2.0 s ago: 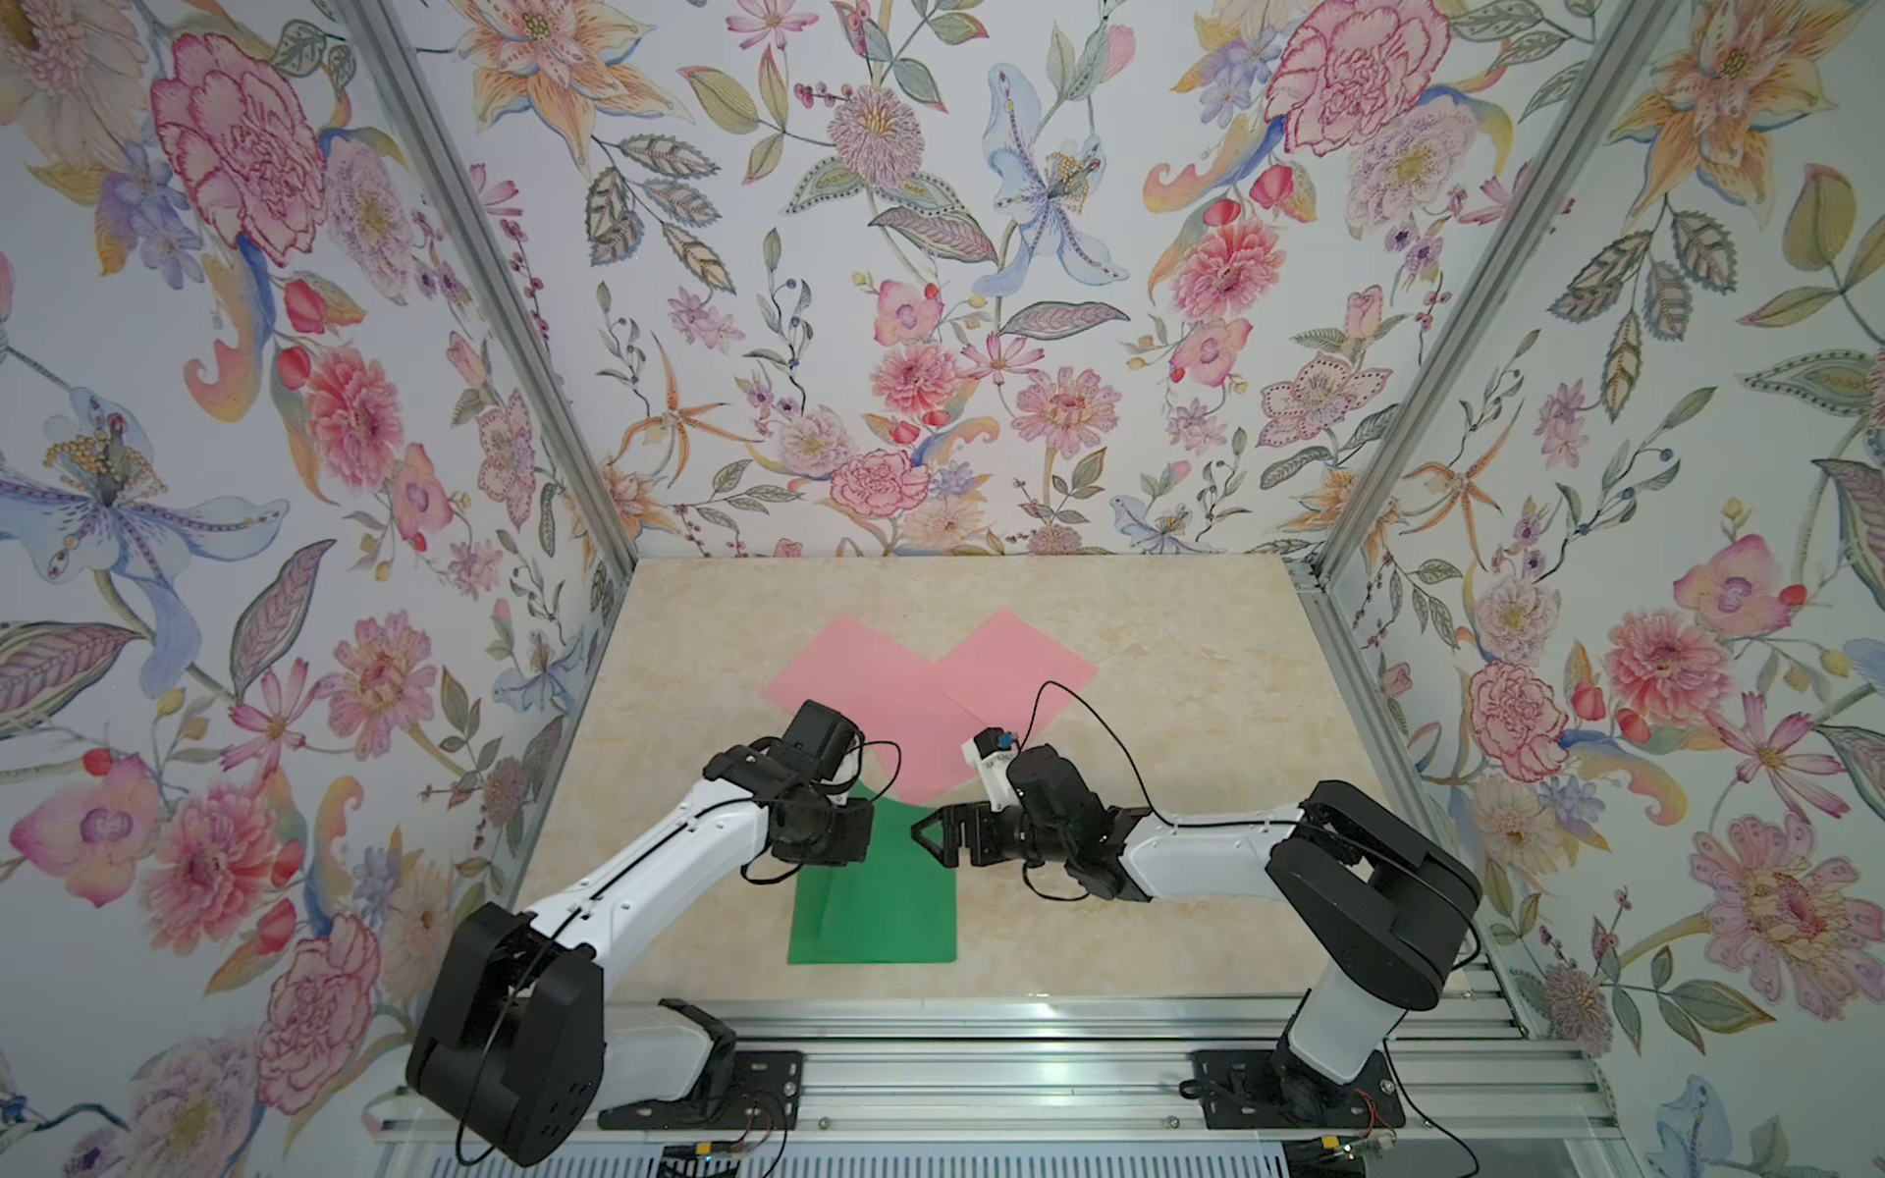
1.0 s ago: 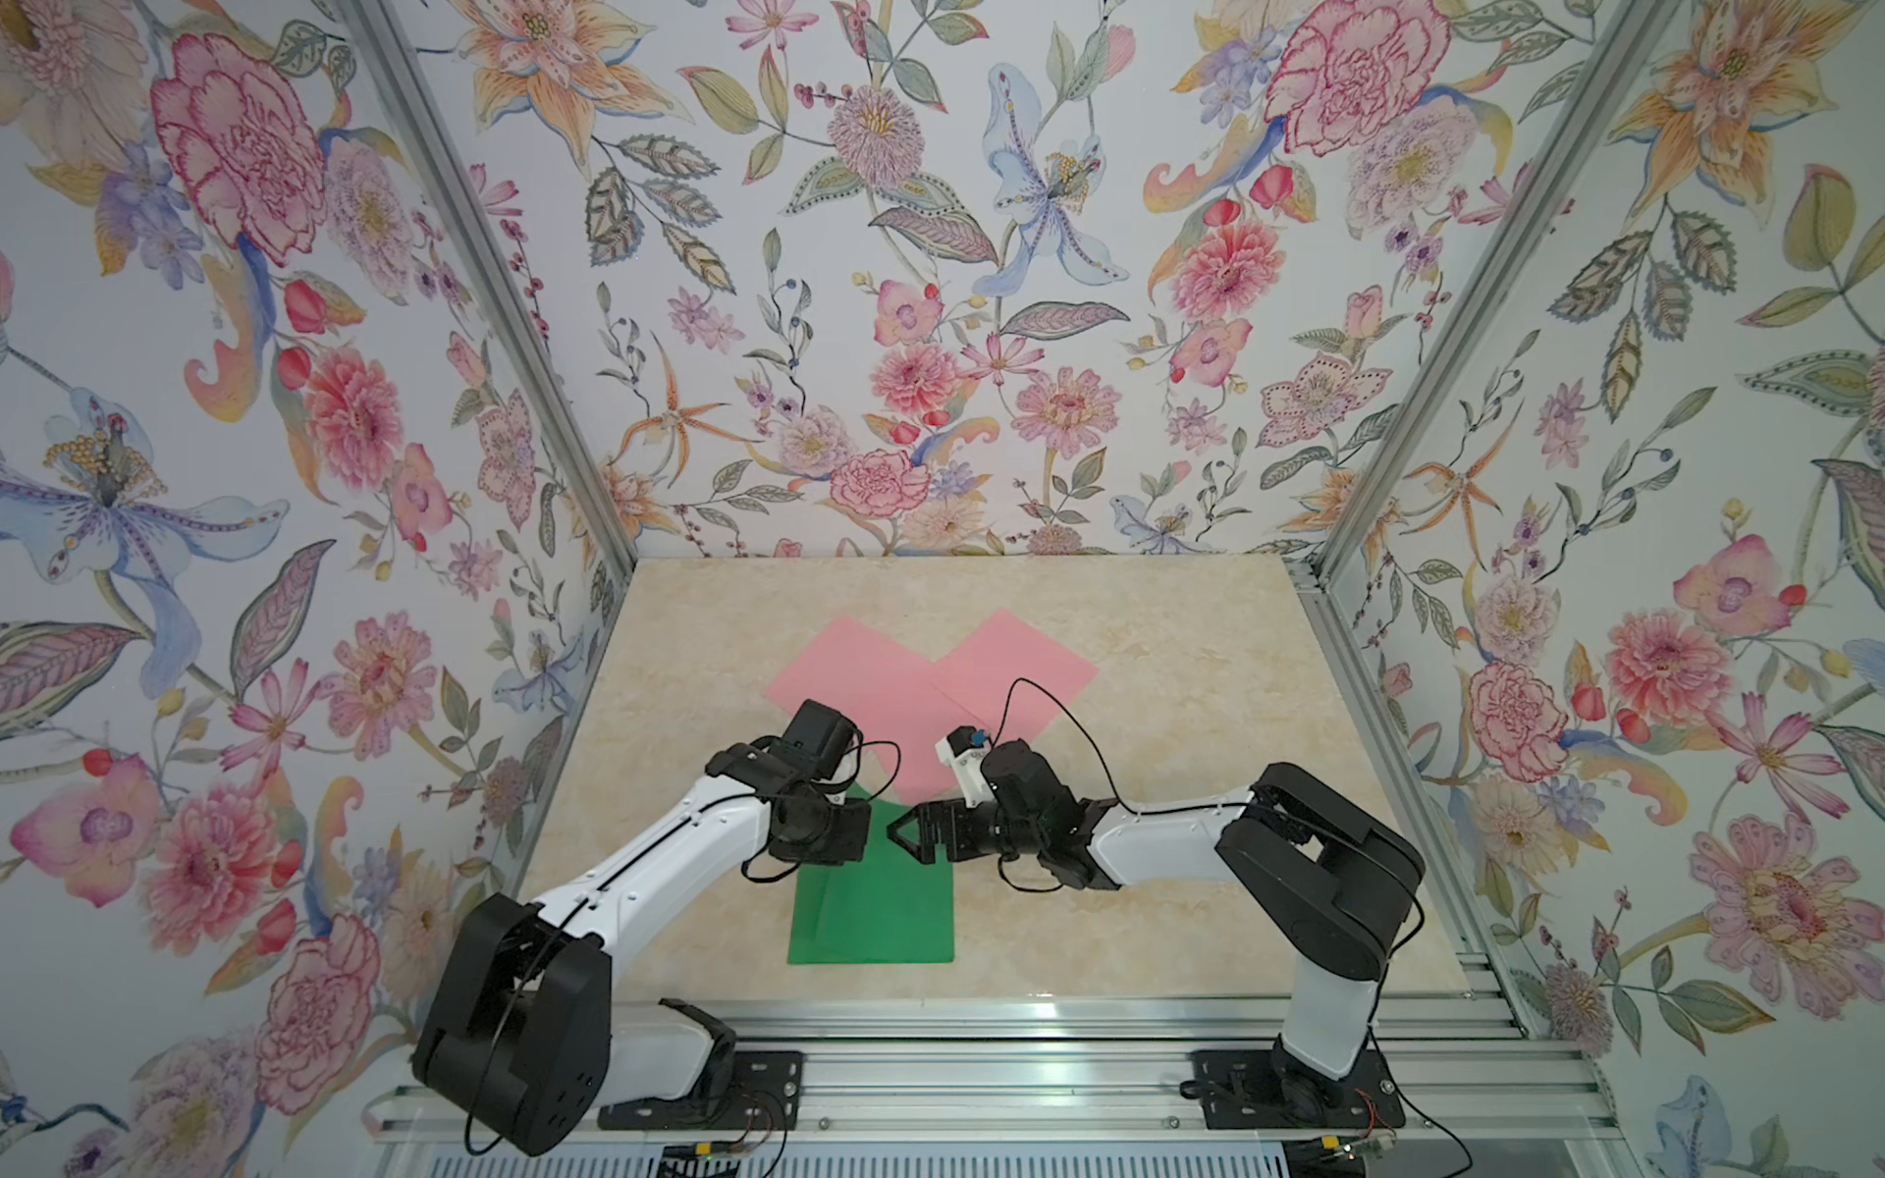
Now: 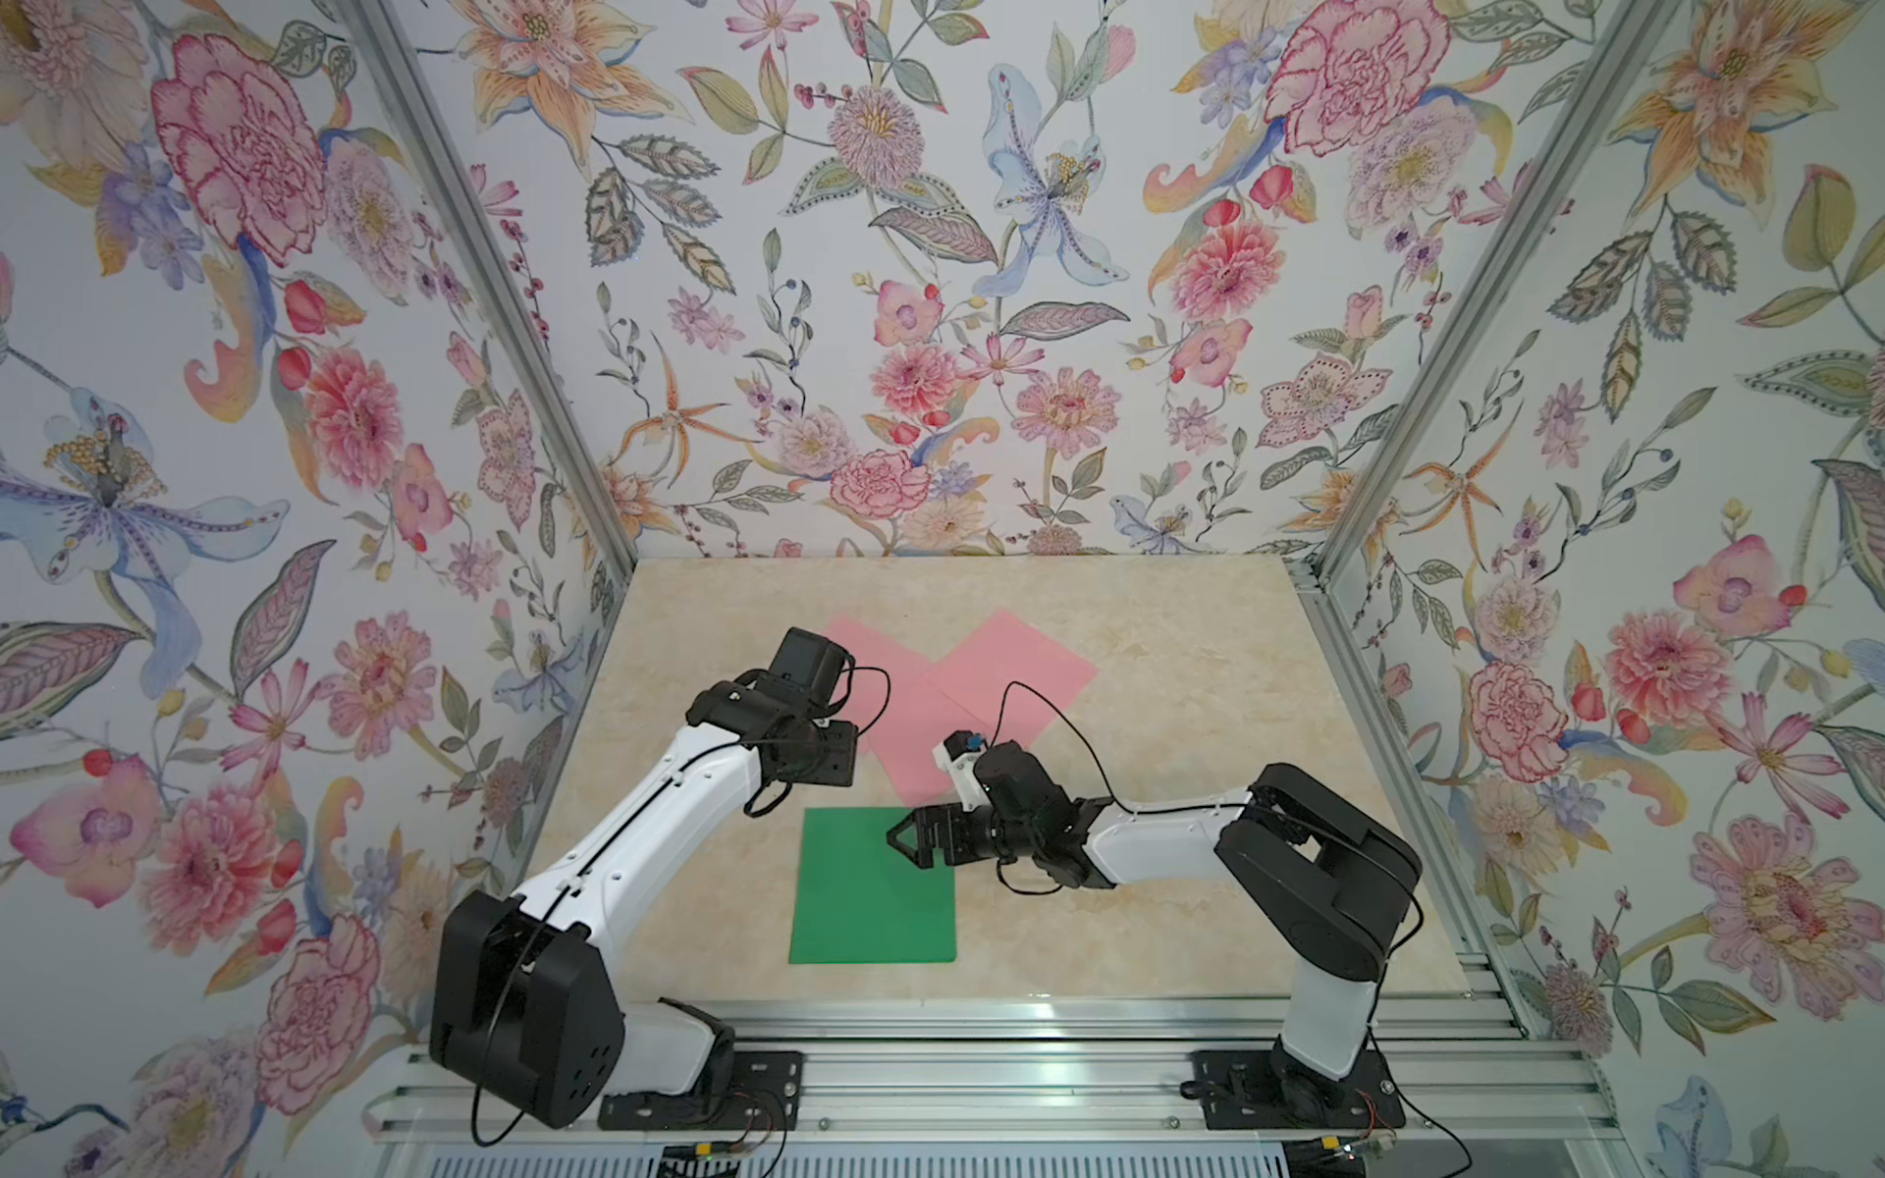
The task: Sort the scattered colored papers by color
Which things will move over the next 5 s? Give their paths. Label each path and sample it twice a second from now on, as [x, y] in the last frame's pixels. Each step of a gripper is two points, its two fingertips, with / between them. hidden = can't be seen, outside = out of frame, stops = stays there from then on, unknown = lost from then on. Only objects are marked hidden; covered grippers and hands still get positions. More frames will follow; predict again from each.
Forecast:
robot's left gripper: [798, 756]/[845, 760] [845, 726]/[888, 718] [895, 687]/[930, 676] [917, 678]/[949, 665] [933, 682]/[964, 669] [946, 695]/[975, 679] [960, 699]/[985, 678] [962, 718]/[988, 695] [969, 712]/[992, 687] [982, 700]/[1001, 673] [1010, 664]/[1031, 641]
robot's right gripper: [888, 836]/[941, 828] [960, 662]/[1015, 658] [1032, 659]/[1082, 670] stops

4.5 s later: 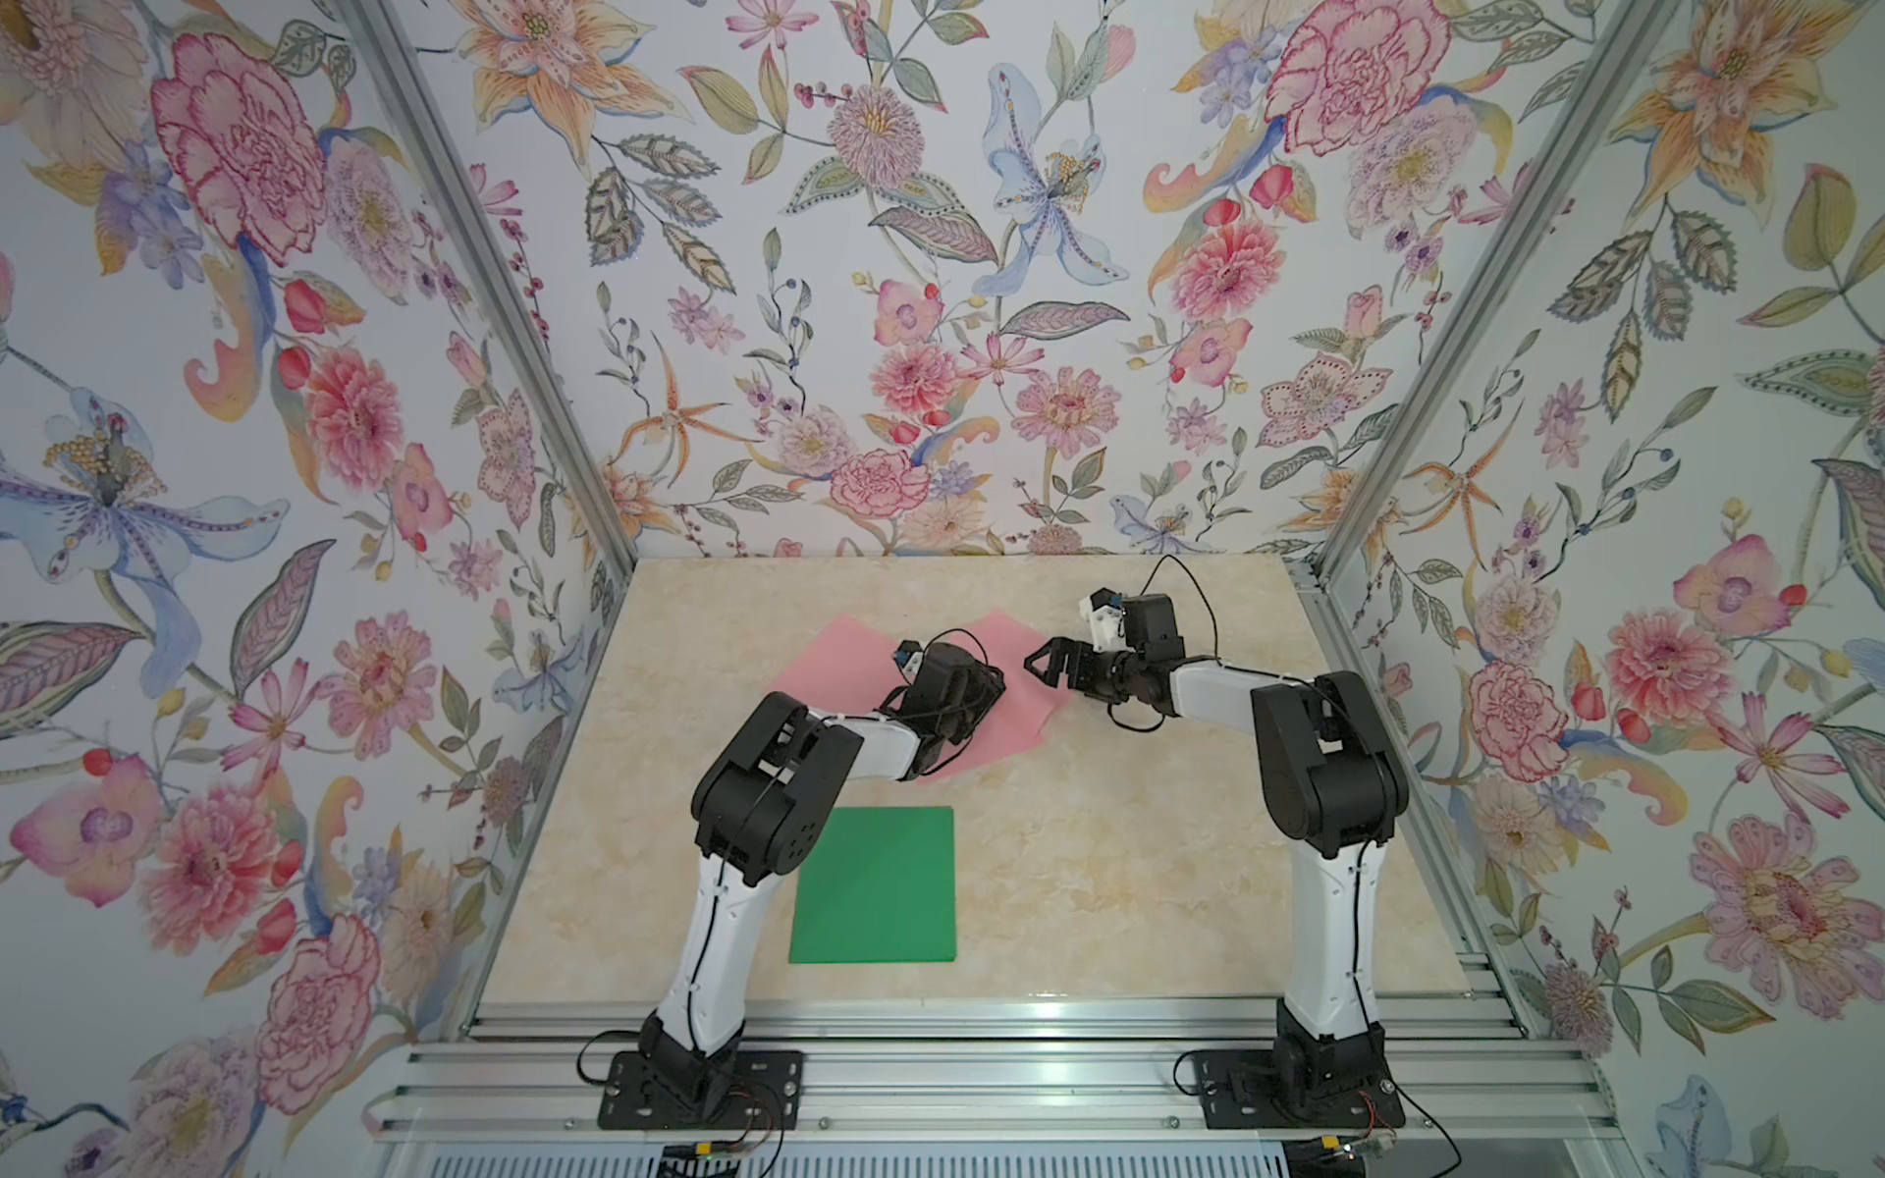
pink paper sheet: [1010, 674] [1014, 666] [1019, 657] [1022, 657] [1025, 657] [1028, 655] [1032, 647] stops
robot's left gripper: [982, 700]/[1001, 674] [1010, 664]/[1031, 641] [1005, 669]/[1024, 646] [994, 669]/[1013, 648] [996, 666]/[1008, 653] [998, 666]/[1007, 656] [1011, 657]/[1019, 649] [1023, 628]/[1031, 621] stops
robot's right gripper: [1025, 664]/[1070, 677] [1025, 664]/[1069, 678] [1026, 664]/[1069, 678] [1025, 664]/[1069, 677] [1025, 664]/[1068, 678] [1029, 665]/[1072, 680] [1063, 610]/[1109, 624] [1095, 643]/[1133, 665] [1084, 636]/[1093, 659] [1062, 651]/[1070, 671] [1057, 650]/[1064, 670]

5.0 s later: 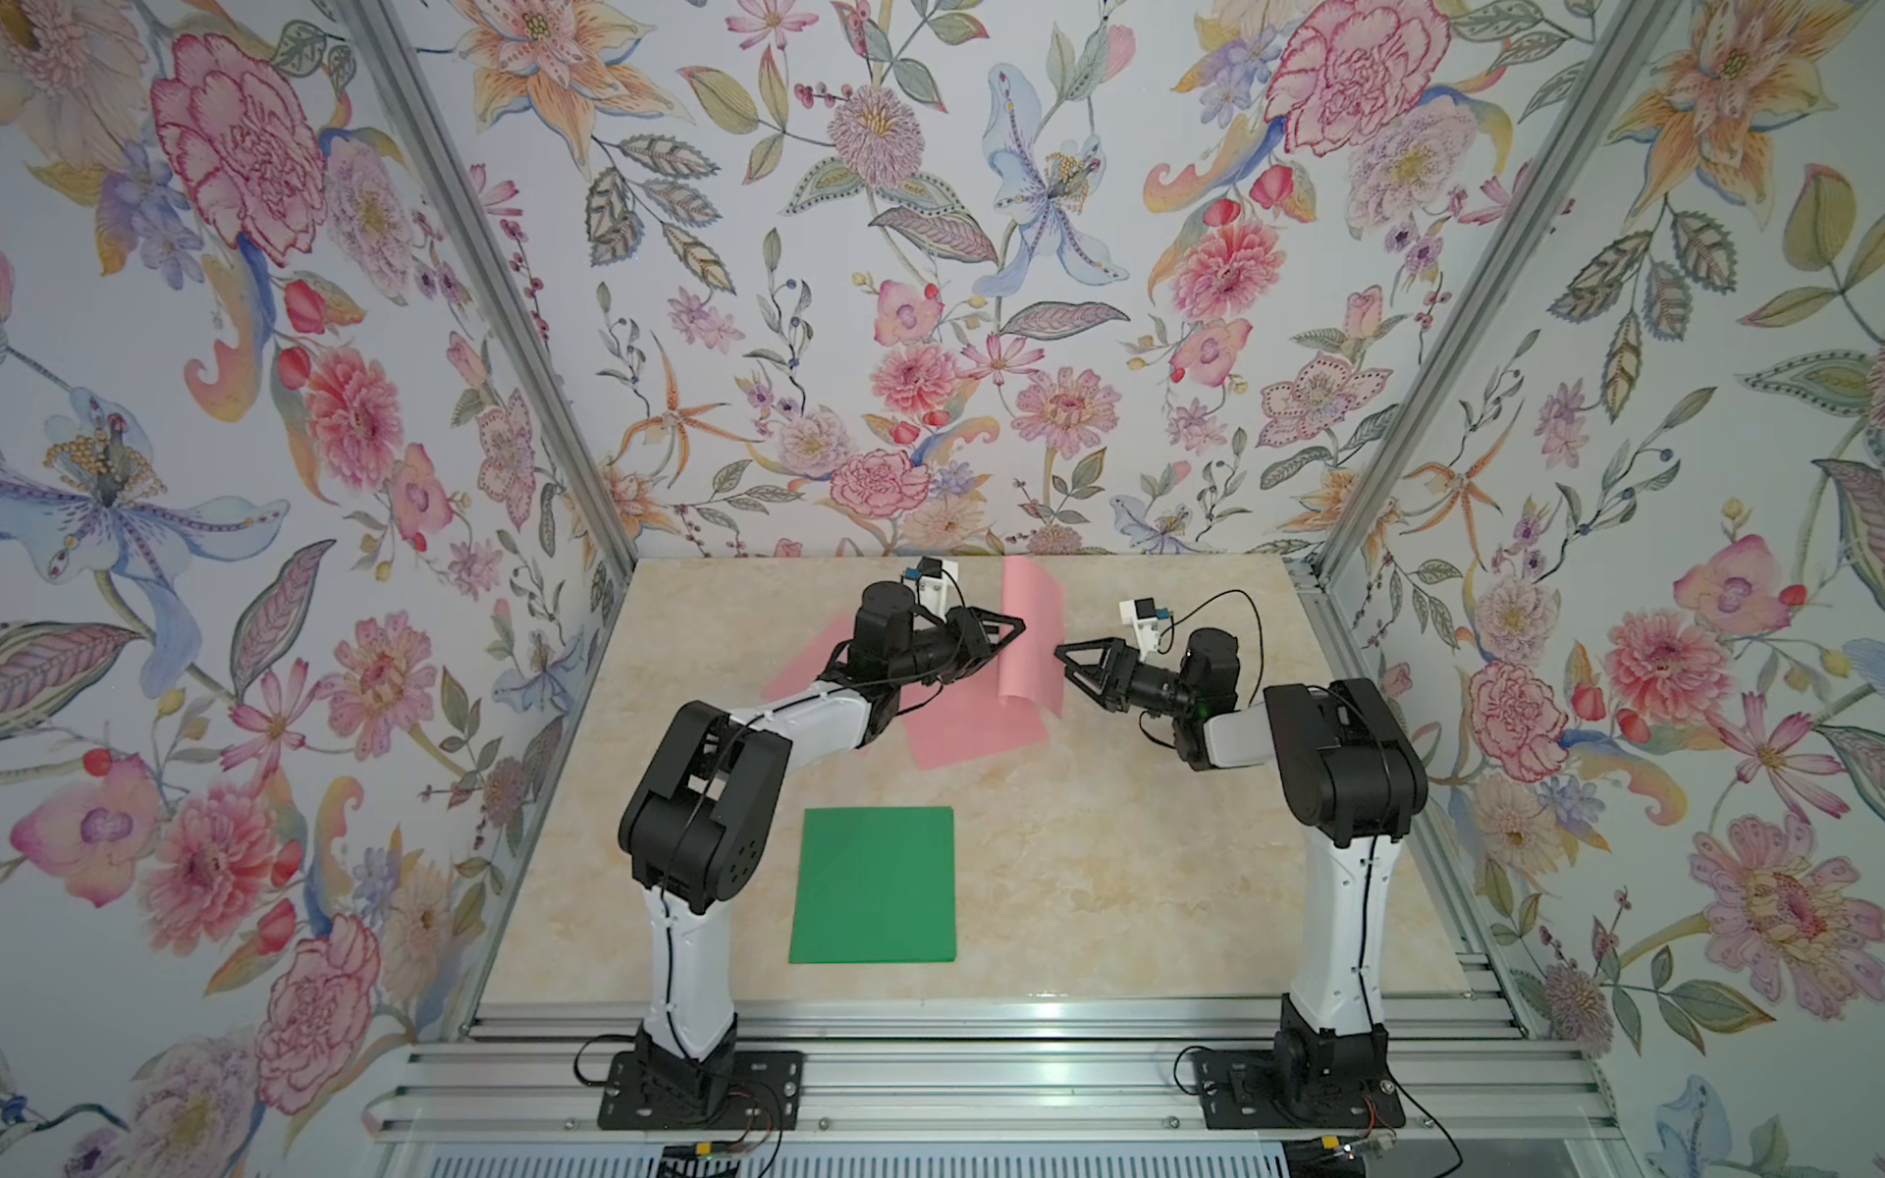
pink paper sheet: [1031, 633] [1031, 633] [1031, 636] [1031, 640] [1035, 645] [1043, 647] [1060, 649] [1098, 667] stops
robot's left gripper: [1015, 632]/[1022, 624] [1014, 633]/[1022, 625] [1014, 636]/[1021, 628] [1013, 638]/[1021, 631] [955, 660]/[982, 649] [958, 672]/[984, 664] [1004, 678]/[1029, 664] [1044, 721]/[1061, 698] [1066, 746]/[1070, 721] [1086, 722]/[1084, 698] [1082, 708]/[1080, 694]
robot's right gripper: [1057, 651]/[1064, 671] [1056, 647]/[1060, 663] [1058, 648]/[1059, 655] [1064, 650]/[1064, 651] [1073, 651]/[1073, 651] [1078, 637]/[1078, 638] [1108, 604]/[1109, 605] [1134, 654]/[1135, 655] stops

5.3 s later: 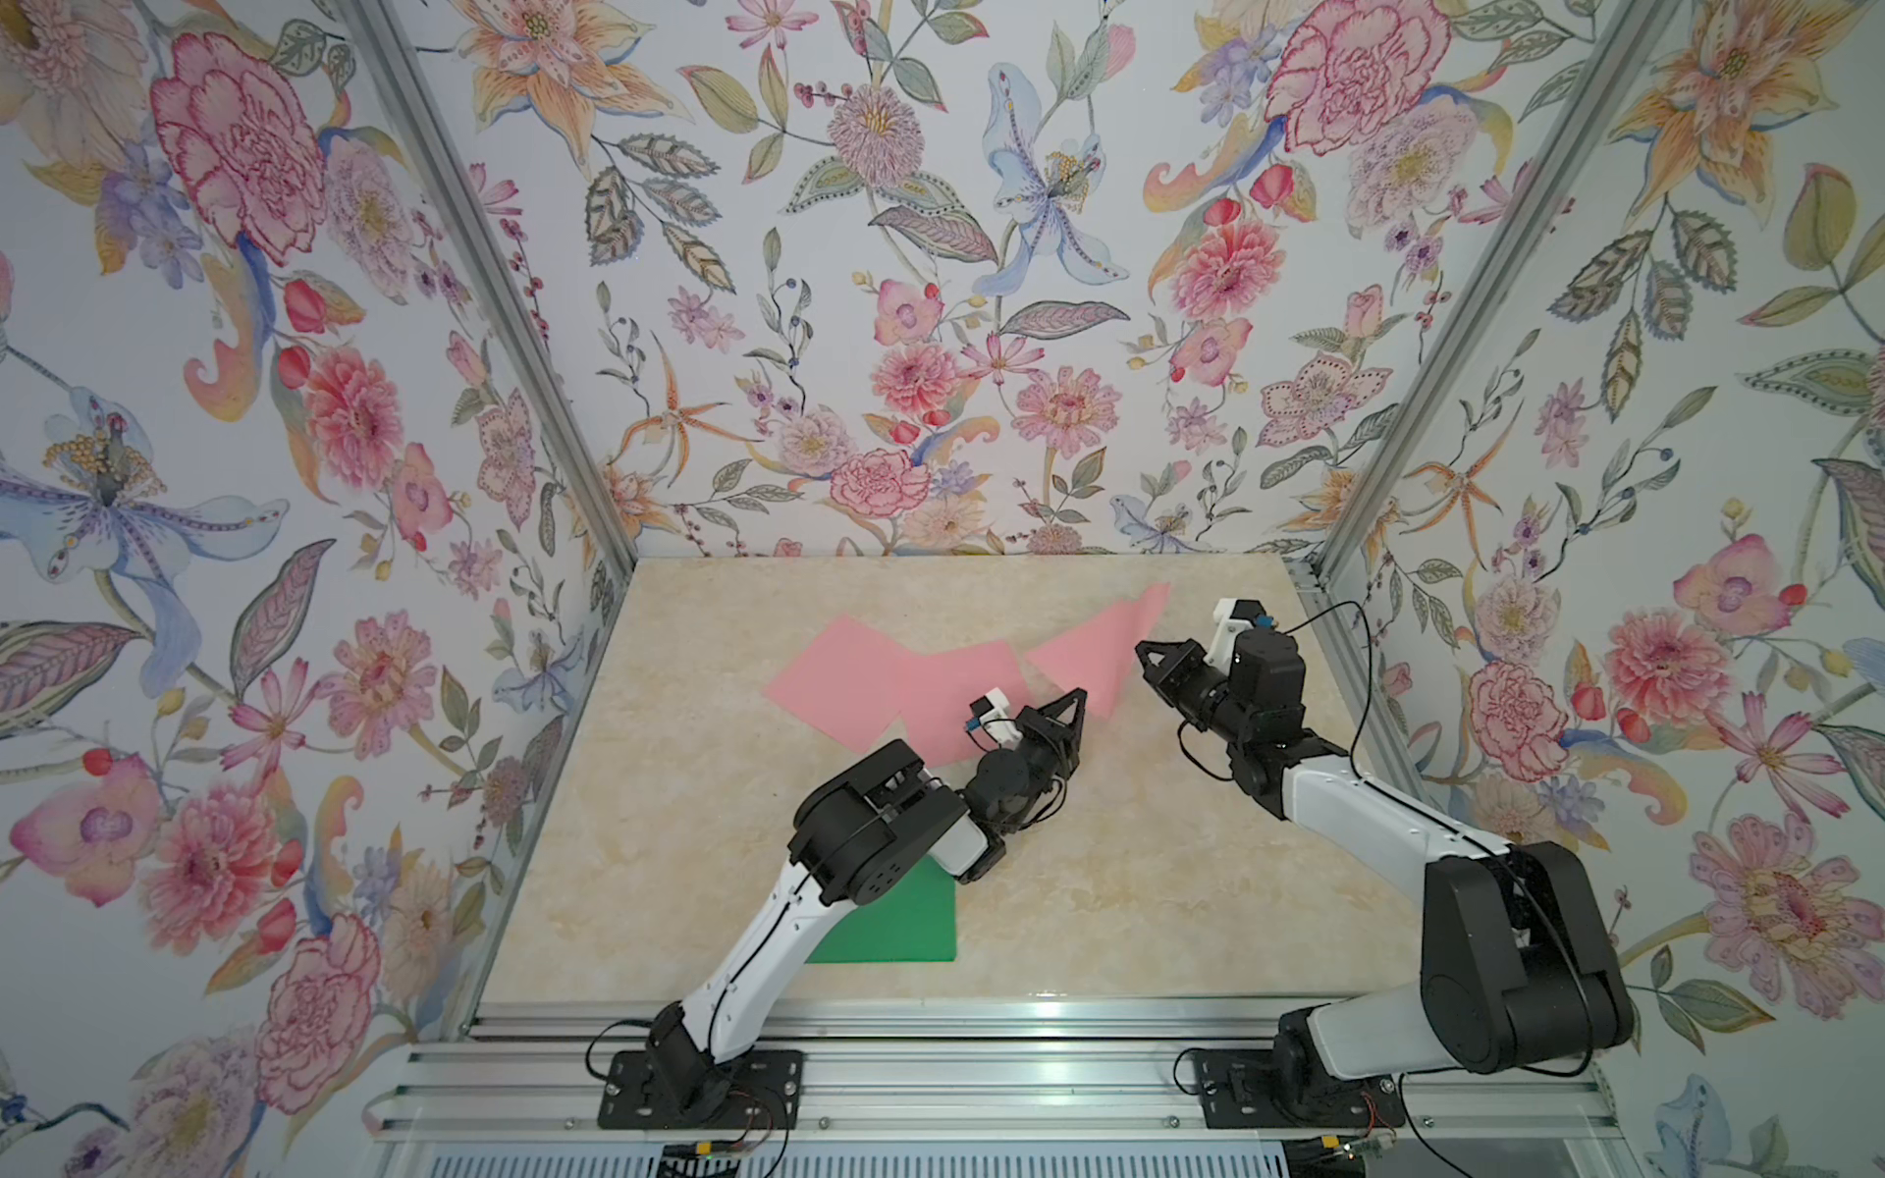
pink paper sheet: [1099, 651] [1116, 644] [1125, 760] [1106, 860] [1066, 881] stops
robot's left gripper: [1081, 692]/[1081, 691] [1096, 678]/[1096, 678] [1092, 728]/[1092, 728] [1066, 833]/[1066, 833] [1015, 876]/[1016, 876] [986, 889]/[986, 889] [999, 879]/[1000, 879] [1003, 880]/[1003, 880] [963, 887]/[1008, 881] [877, 692]/[947, 688] [863, 705]/[919, 698]
robot's right gripper: [1140, 646]/[1141, 647] [1136, 617]/[1177, 653] [1209, 611]/[1267, 639] [1126, 720]/[1173, 747] [1099, 751]/[1144, 776] [1063, 802]/[1113, 825] [1045, 808]/[1096, 828] [1040, 821]/[1093, 843] [1039, 822]/[1092, 842] [1036, 744]/[1093, 763] [965, 695]/[1013, 712]

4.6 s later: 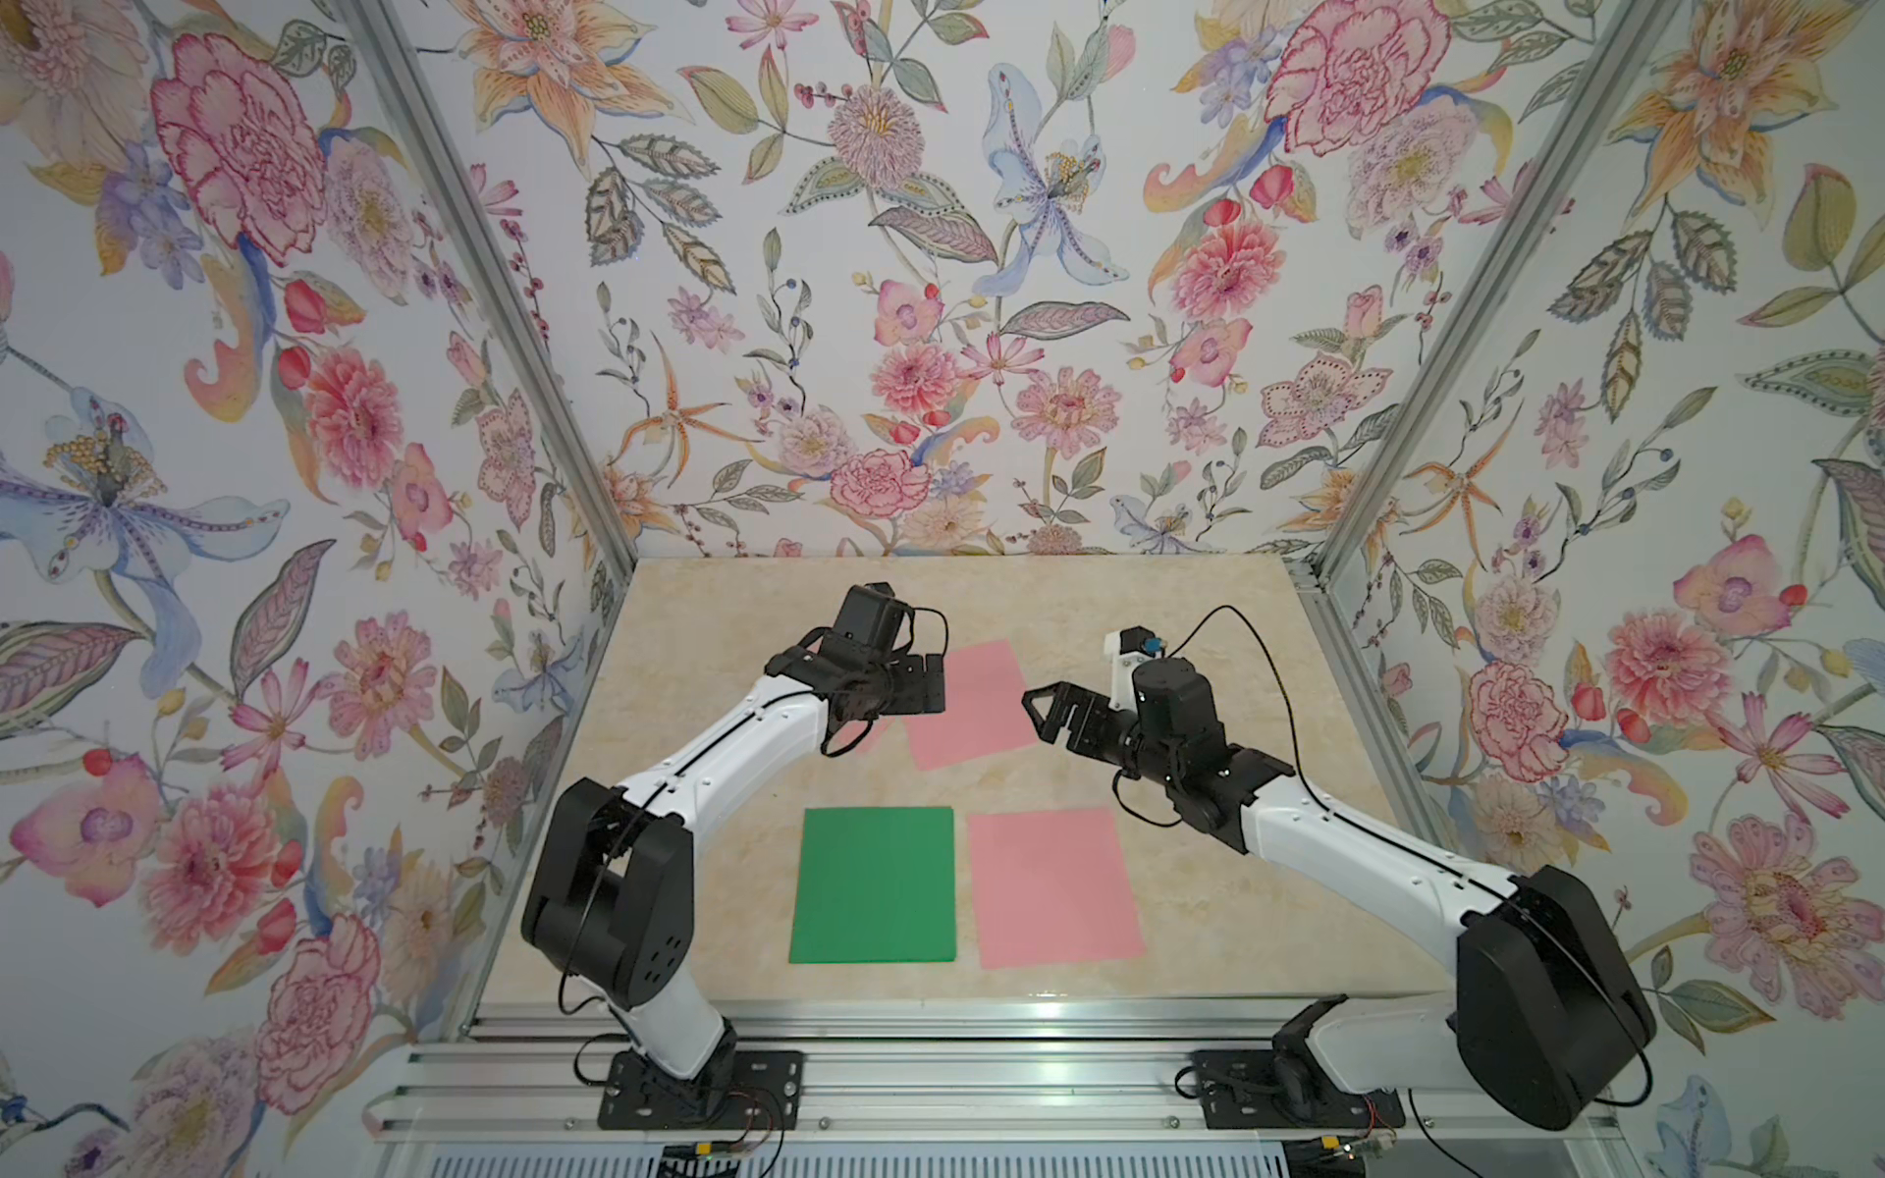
pink paper sheet: [966, 701] [966, 701] [966, 701] [966, 701] [966, 701] [963, 695] [963, 692] [966, 701] [972, 679] [985, 656] [1032, 691]
pink paper sheet: [851, 680] [851, 680] [851, 680] [855, 680] [859, 678] [863, 677] [875, 695] [881, 724] stops
robot's left gripper: [875, 687]/[940, 684] [866, 695]/[921, 687] [879, 674]/[928, 665] [883, 671]/[932, 662] [890, 662]/[938, 653] [901, 663]/[946, 648] [920, 682]/[960, 659] [922, 712]/[952, 693] [931, 700]/[931, 700] [951, 640]/[951, 640] [1031, 675]/[1031, 675]
robot's right gripper: [1025, 698]/[1079, 717] [964, 699]/[1011, 717] [971, 698]/[1018, 718] [969, 702]/[1016, 721] [968, 702]/[1014, 721] [968, 702]/[1012, 722] [969, 701]/[1012, 722] [969, 701]/[1012, 722] [970, 701]/[1012, 722] [1018, 617]/[1072, 632] [1158, 653]/[1221, 677]

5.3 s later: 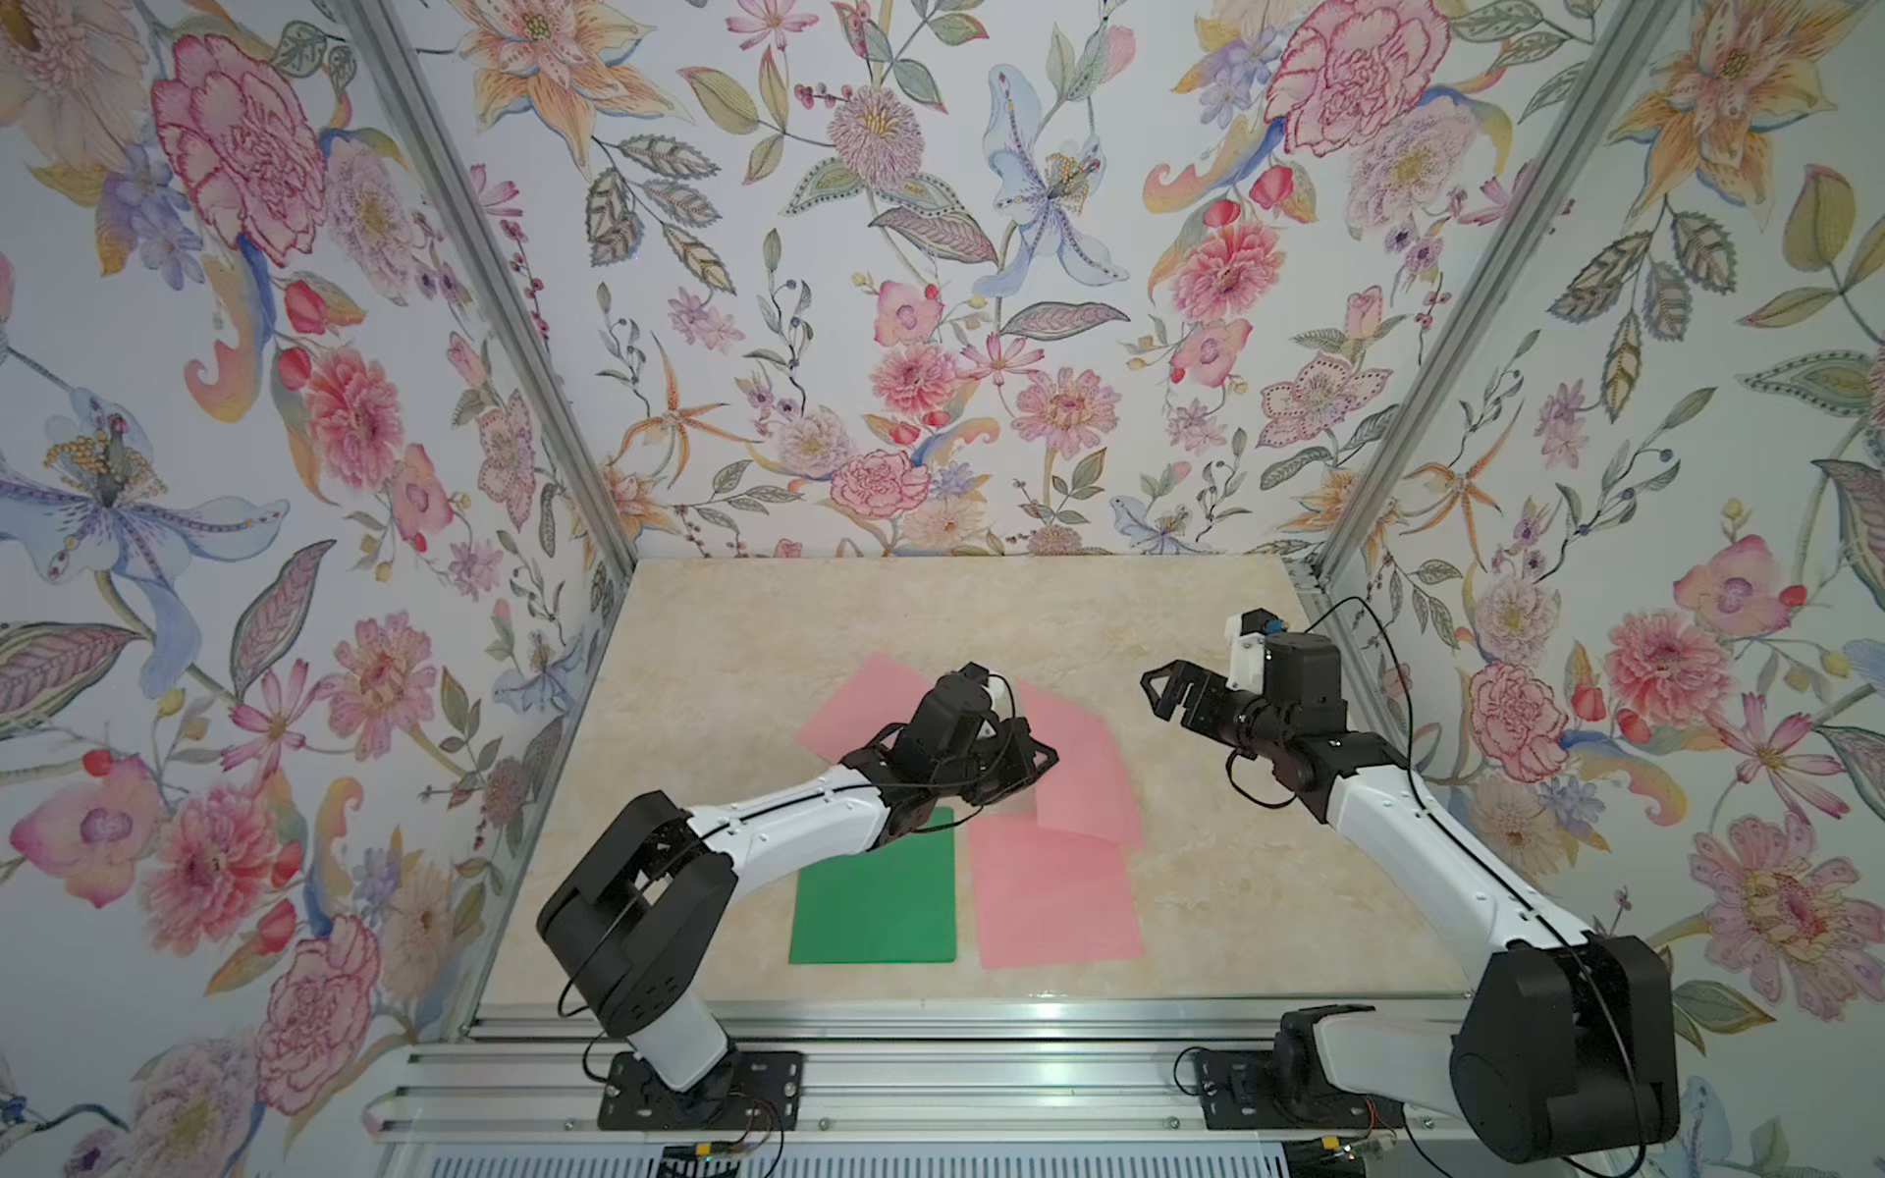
pink paper sheet: [1078, 766] [1084, 837] [1072, 856] [1065, 868] [1065, 876] stops
robot's left gripper: [1057, 758]/[1057, 758] [1051, 841]/[1051, 840] [1036, 853]/[1036, 853] [1021, 868]/[1021, 868] [1024, 871]/[1024, 871] [1026, 874]/[1026, 874] [1025, 874]/[1026, 874] [970, 849]/[1004, 840] [885, 788]/[923, 779] [862, 769]/[898, 757] [857, 764]/[887, 747]
robot's right gripper: [1144, 678]/[1202, 702] [1112, 702]/[1168, 722] [1063, 772]/[1119, 788] [1050, 782]/[1107, 797] [1041, 790]/[1097, 804] [1037, 795]/[1094, 809] [1039, 816]/[1097, 829] [1035, 813]/[1093, 826] [1040, 817]/[1098, 831] [1033, 786]/[1094, 799] [929, 715]/[979, 721]

